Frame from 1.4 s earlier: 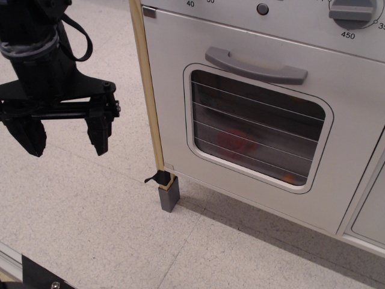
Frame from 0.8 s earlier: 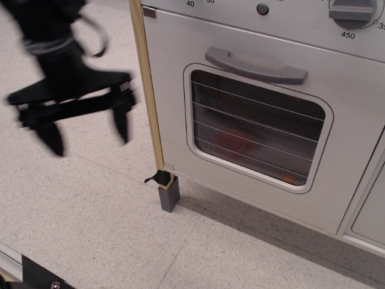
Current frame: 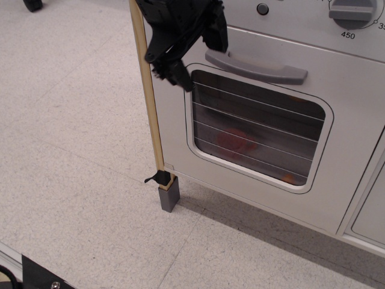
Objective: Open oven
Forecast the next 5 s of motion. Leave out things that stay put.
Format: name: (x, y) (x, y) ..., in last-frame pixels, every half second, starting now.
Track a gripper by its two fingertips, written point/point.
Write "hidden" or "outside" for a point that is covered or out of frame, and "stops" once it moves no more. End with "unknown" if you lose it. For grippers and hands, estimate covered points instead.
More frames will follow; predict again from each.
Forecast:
white oven door with window and gray handle: (261, 118) (261, 118) (261, 118) (259, 124) (253, 134) (245, 145) (251, 140) (252, 138) (253, 138) (243, 145) (227, 158)
black two-finger gripper: (189, 91)/(223, 52) (217, 91)/(239, 51) (233, 99)/(251, 60) (226, 110)/(247, 70) (212, 120)/(238, 80) (193, 126)/(227, 91) (189, 111)/(238, 90) (230, 79)/(274, 44) (259, 100)/(302, 64) (248, 121)/(295, 89) (212, 132)/(267, 104)

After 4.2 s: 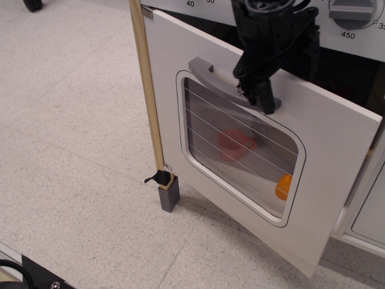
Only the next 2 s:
white oven door with window and gray handle: (253, 138) (237, 150) (199, 164) (134, 176) (111, 172)
black two-finger gripper: (269, 114)/(312, 79) (234, 125)/(284, 95) (171, 136)/(227, 116) (75, 141)/(134, 141) (38, 133)/(94, 143)

